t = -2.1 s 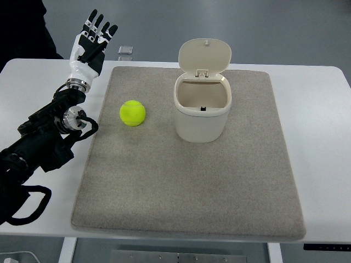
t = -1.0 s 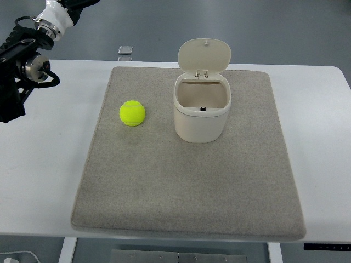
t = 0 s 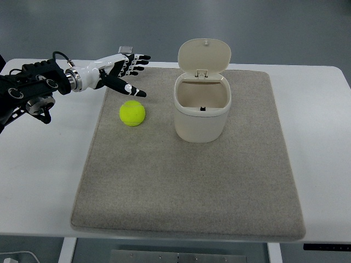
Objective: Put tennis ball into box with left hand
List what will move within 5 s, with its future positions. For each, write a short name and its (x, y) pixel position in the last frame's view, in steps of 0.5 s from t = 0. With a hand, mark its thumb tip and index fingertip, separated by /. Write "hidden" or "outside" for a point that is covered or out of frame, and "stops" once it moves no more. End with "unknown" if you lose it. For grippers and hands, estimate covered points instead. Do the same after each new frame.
yellow tennis ball: (133, 113) (133, 113) (133, 113) (133, 113) (133, 113) (133, 113) (133, 113) (133, 113) (133, 113) (136, 85) (135, 8)
black and white robot hand: (145, 95)/(150, 58) (137, 105)/(145, 69) (134, 107)/(149, 70) (133, 119)/(150, 82) (133, 124)/(150, 88) (133, 128)/(149, 92) (133, 129)/(149, 94) (134, 128)/(148, 96) (138, 121)/(145, 105) (141, 89)/(147, 76) (141, 3)/(143, 0)

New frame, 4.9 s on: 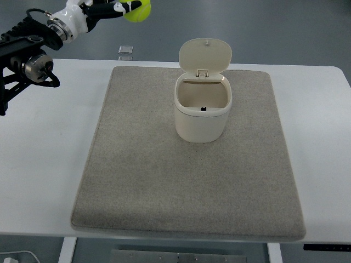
yellow tennis ball: (135, 8) hidden hidden hidden (236, 40) (217, 64) (209, 75) (201, 81) (200, 91) (205, 109) (206, 109)
black and white robot hand: (141, 3)/(143, 0) outside outside outside (242, 42)/(248, 18) (223, 66)/(230, 47) (215, 77)/(221, 59) (208, 83)/(214, 63) (204, 83)/(212, 56) (215, 68)/(223, 30) (232, 42)/(240, 0)

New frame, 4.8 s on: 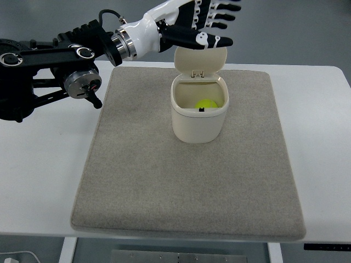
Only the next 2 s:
black and white robot hand: (232, 42)/(240, 0) outside (101, 0)/(88, 0) (94, 4)/(78, 0) (89, 7)/(72, 0)

